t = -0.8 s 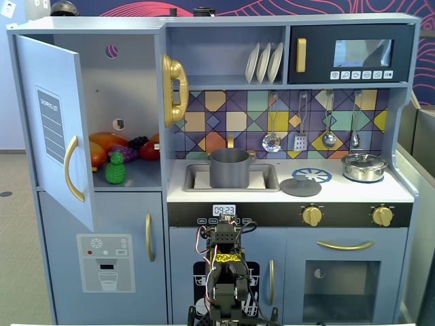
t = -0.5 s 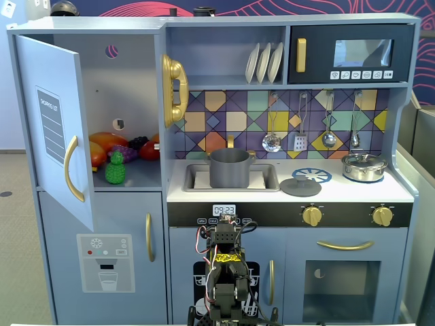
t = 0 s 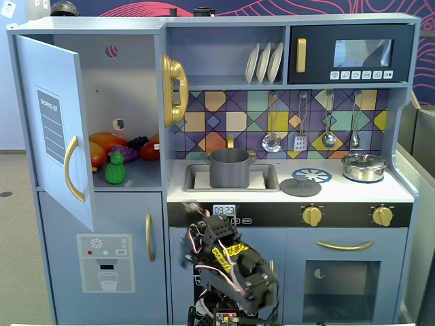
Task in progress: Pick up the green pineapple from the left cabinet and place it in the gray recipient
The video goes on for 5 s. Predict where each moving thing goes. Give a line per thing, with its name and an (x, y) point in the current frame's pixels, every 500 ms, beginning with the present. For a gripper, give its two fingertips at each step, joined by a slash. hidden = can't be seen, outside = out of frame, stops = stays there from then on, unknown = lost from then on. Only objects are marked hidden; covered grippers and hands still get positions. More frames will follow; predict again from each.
green toy pineapple: (116, 168) (116, 168) (116, 168) (116, 168) (116, 168) (115, 168) (114, 168) (126, 164) (159, 158) (203, 148) hidden
black robot gripper: (180, 242)/(183, 240) (135, 206)/(137, 204) (120, 191)/(122, 190) (112, 185)/(126, 178) (105, 179)/(130, 168) (96, 177)/(127, 166) (94, 175)/(121, 167) (110, 172)/(132, 167) (146, 166)/(168, 160) (195, 155)/(214, 153) (213, 153)/(231, 153)

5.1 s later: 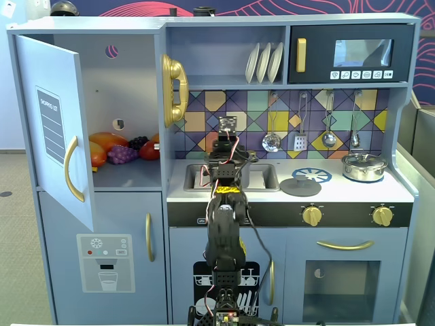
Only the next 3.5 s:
black robot gripper: (215, 153)/(233, 153) (215, 149)/(236, 149) (215, 145)/(239, 145) (220, 179)/(233, 179) (223, 232)/(227, 232) (224, 253)/(226, 253) stops

